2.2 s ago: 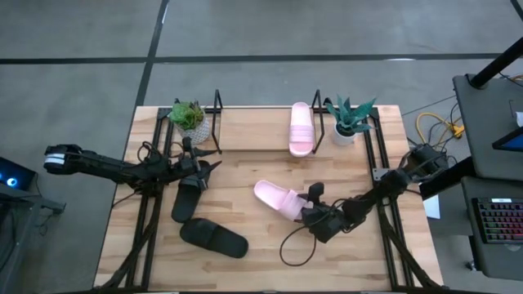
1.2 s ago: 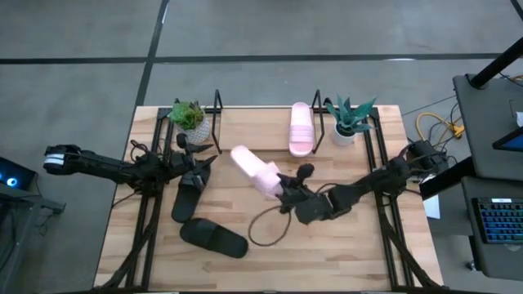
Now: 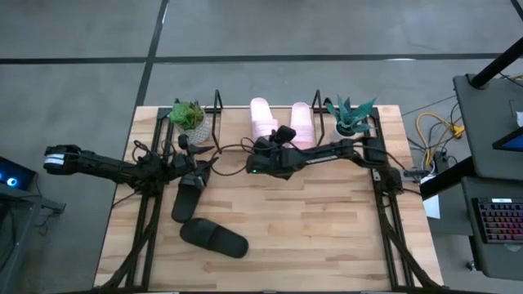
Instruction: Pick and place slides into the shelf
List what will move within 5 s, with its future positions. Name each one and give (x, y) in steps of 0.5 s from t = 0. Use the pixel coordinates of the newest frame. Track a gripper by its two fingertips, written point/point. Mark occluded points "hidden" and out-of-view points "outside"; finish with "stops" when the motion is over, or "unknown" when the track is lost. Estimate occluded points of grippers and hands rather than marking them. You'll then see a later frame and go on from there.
pink slide sandal: (264, 126) (270, 127) (276, 128) stops
robot's right gripper: (273, 131)/(273, 131) (277, 130)/(277, 130) (284, 133)/(284, 133) (286, 136)/(286, 135) (284, 140)/(287, 135) (279, 140)/(284, 135) (281, 153)/(285, 149) (304, 189)/(308, 185) (291, 258)/(288, 253) (289, 210)/(289, 205) (284, 186)/(284, 181)

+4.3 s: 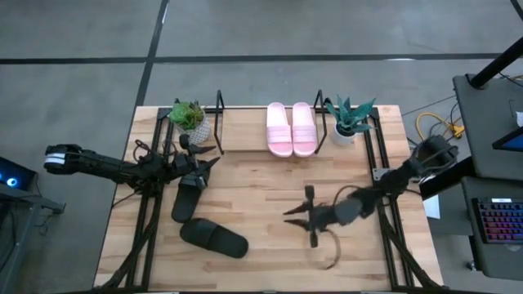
robot's left gripper: (213, 145)/(217, 154) (216, 148)/(219, 157) (219, 150)/(223, 159) (219, 150)/(222, 159) (219, 150)/(222, 159) (226, 156)/(228, 165) (219, 177)/(218, 187) (200, 180)/(201, 189) (196, 183)/(196, 191) (197, 180)/(197, 188) (199, 176)/(200, 185)
robot's right gripper: (284, 219)/(283, 214) (287, 189)/(287, 185) (283, 186)/(283, 182) (283, 186)/(283, 181) (283, 186)/(283, 182) (283, 186)/(283, 181) (281, 187)/(281, 183) (282, 176)/(283, 172) stops

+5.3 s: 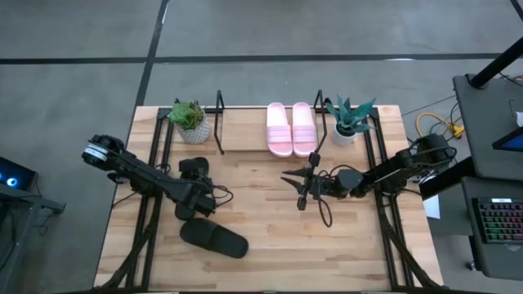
black slide sandal: (191, 189) (190, 189) (203, 191) (227, 168) (244, 144) (244, 132) (237, 128) stops
robot's left gripper: (199, 176)/(200, 184) (199, 180)/(199, 180) (209, 175)/(209, 175) (236, 160)/(236, 160) (244, 122)/(244, 122) (244, 113)/(244, 113) (240, 113)/(240, 113) (237, 110)/(237, 110) (237, 111)/(237, 111) (238, 107)/(239, 114) (238, 109)/(239, 120)

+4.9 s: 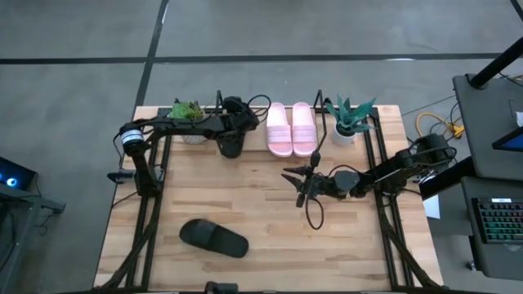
black slide sandal: (214, 238) (214, 238) (214, 238) (214, 238) (214, 238) (214, 238) (214, 238) (213, 239) (212, 239) (212, 240) (223, 220)
robot's left gripper: (238, 107)/(239, 117) (239, 111)/(240, 121) (242, 137)/(245, 150) (233, 183)/(236, 195) (224, 212)/(230, 221) (218, 224)/(226, 234) (204, 226)/(213, 235) (201, 227)/(209, 237) (199, 228)/(206, 236) (204, 229)/(204, 229) (217, 203)/(217, 203)
robot's right gripper: (282, 174)/(283, 170) (282, 173)/(283, 169) (283, 171)/(284, 168) (288, 155)/(291, 152) stops

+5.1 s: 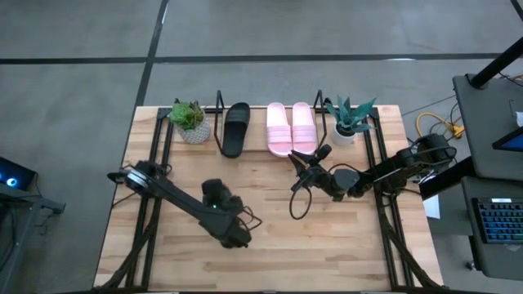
black slide sandal: (226, 216) (238, 167) (257, 139) (264, 125) (267, 126) (262, 127) (256, 128) stops
robot's left gripper: (220, 197)/(220, 197) (234, 143)/(234, 143) (256, 114)/(256, 114) (262, 99)/(262, 99) (266, 105)/(266, 105) (263, 107)/(263, 107) (255, 107)/(255, 107) (255, 111)/(255, 111) (255, 110)/(255, 110) (257, 110)/(256, 117) (261, 116)/(260, 130)
robot's right gripper: (289, 154)/(291, 151) (289, 154)/(291, 151) (296, 148)/(298, 145) (303, 144)/(305, 142) stops

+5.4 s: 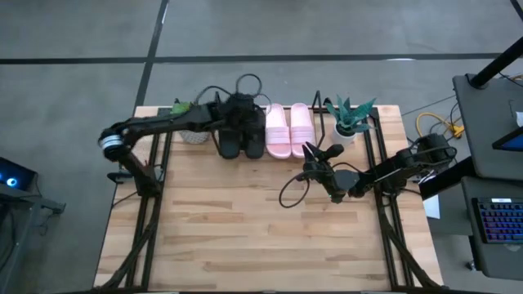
robot's left gripper: (261, 114)/(262, 130) (248, 140)/(248, 144) (219, 142)/(219, 143) (206, 144)/(206, 144) (200, 154)/(200, 154) (207, 166)/(207, 166) stops
robot's right gripper: (303, 145)/(306, 143) (303, 144)/(305, 142) (288, 156)/(290, 154) (289, 163)/(289, 163) (313, 160)/(313, 160) (313, 156)/(313, 156) (318, 160)/(318, 160) (329, 162)/(329, 162) (331, 169)/(331, 169) stops

